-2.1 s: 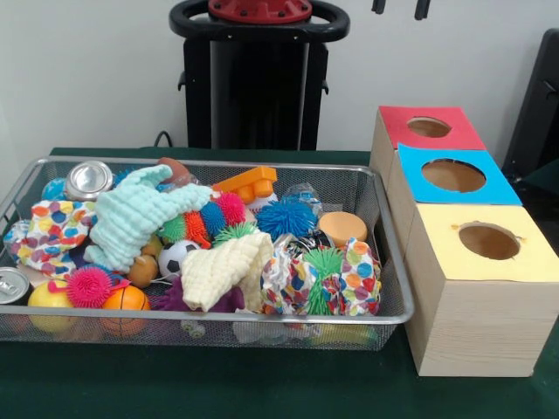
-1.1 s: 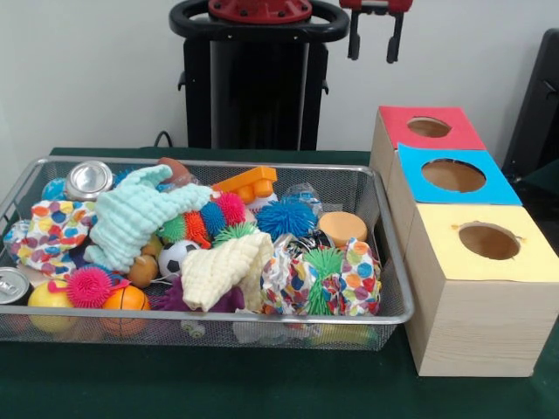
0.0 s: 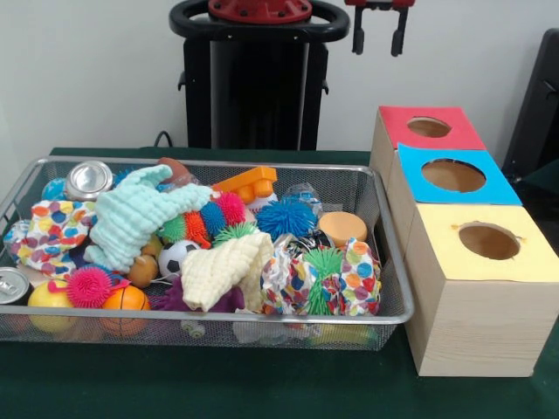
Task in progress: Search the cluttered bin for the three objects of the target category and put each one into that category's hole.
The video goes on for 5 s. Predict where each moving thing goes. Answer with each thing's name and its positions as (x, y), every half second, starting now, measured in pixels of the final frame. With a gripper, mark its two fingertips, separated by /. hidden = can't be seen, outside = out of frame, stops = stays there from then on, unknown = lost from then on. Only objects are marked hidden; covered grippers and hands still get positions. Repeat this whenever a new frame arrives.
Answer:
gripper: (387, 52)/(359, 51) (391, 58)/(361, 58) (394, 78)/(362, 78) (401, 110)/(368, 113) (412, 128)/(377, 133) (410, 138)/(375, 144) (389, 137)/(353, 141) (388, 119)/(351, 121) (388, 106)/(349, 106) (382, 119)/(342, 120) (392, 189)/(352, 193)

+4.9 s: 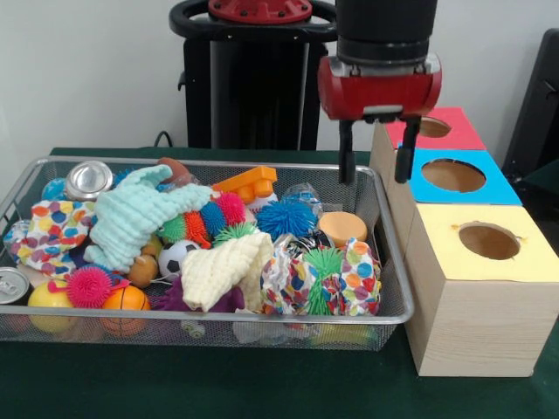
gripper: (395, 208)/(354, 212) (388, 260)/(345, 264) (381, 279)/(336, 282) (382, 273)/(337, 275) (371, 261)/(328, 264) (347, 266)/(306, 268) (348, 266)/(309, 269) (369, 258)/(332, 262) (382, 256)/(347, 261) (380, 260)/(345, 265) (371, 266)/(343, 271)

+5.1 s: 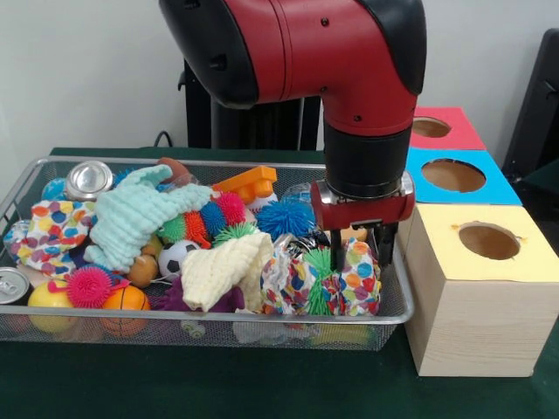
gripper: (376, 264)/(342, 270) (355, 270)/(355, 270) (349, 262)/(349, 262) (349, 256)/(349, 256) (359, 245)/(359, 245) (375, 238)/(375, 238) (374, 237)/(374, 237) (368, 239)/(368, 239) (382, 241)/(346, 245) (384, 246)/(347, 251) (384, 256)/(348, 261)

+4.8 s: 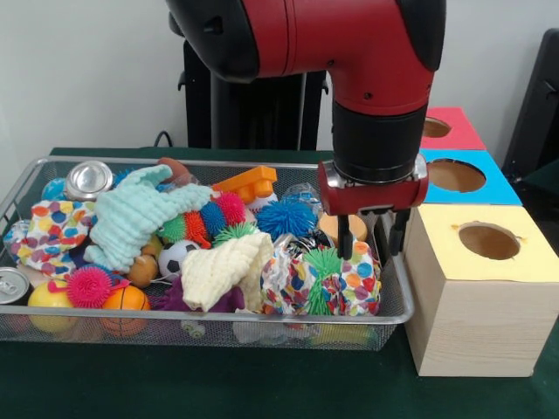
crumpled polka-dot paper: (355, 279) (355, 279) (355, 279) (355, 279) (355, 280) (357, 282) (360, 284) (359, 287) (361, 284) (366, 276) (373, 264)
gripper: (385, 252)/(349, 257) (381, 261)/(346, 267) (375, 264)/(340, 269) (369, 266)/(335, 272) (370, 276)/(336, 282) (374, 275)/(342, 282) (376, 271)/(344, 278) (354, 279)/(354, 279) (358, 276)/(358, 276) (362, 265)/(362, 265) (378, 251)/(378, 251)

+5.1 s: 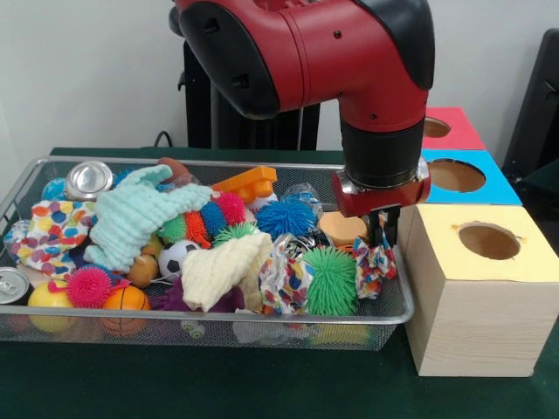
crumpled polka-dot paper: (375, 260) (377, 247) (381, 238) (385, 237) (404, 244) (413, 233) (416, 234) (410, 234) (410, 231) (418, 212) (430, 192)
gripper: (382, 245)/(382, 245) (383, 231)/(383, 231) (385, 222)/(385, 222) (391, 226)/(391, 226) (412, 228)/(412, 228) (426, 221)/(426, 221) (424, 218)/(424, 218) (415, 217)/(415, 217) (417, 213)/(417, 213) (426, 191)/(426, 191) (436, 172)/(436, 172)

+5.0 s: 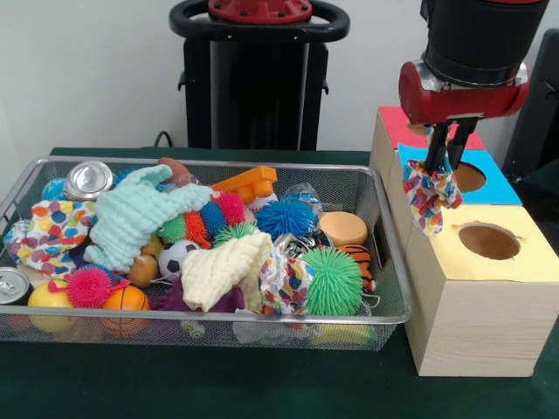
crumpled polka-dot paper: (431, 190) (432, 182) (438, 178) (451, 178) (460, 180) (466, 178) (480, 178) (492, 185) (496, 199) (503, 216) (510, 230)
gripper: (436, 166)/(436, 166) (437, 161)/(437, 161) (445, 161)/(445, 161) (459, 166)/(459, 166) (463, 165)/(463, 165) (471, 164)/(471, 164) (493, 166)/(493, 166) (504, 176)/(504, 176) (507, 193)/(507, 193) (511, 212)/(511, 212) (513, 221)/(513, 221)

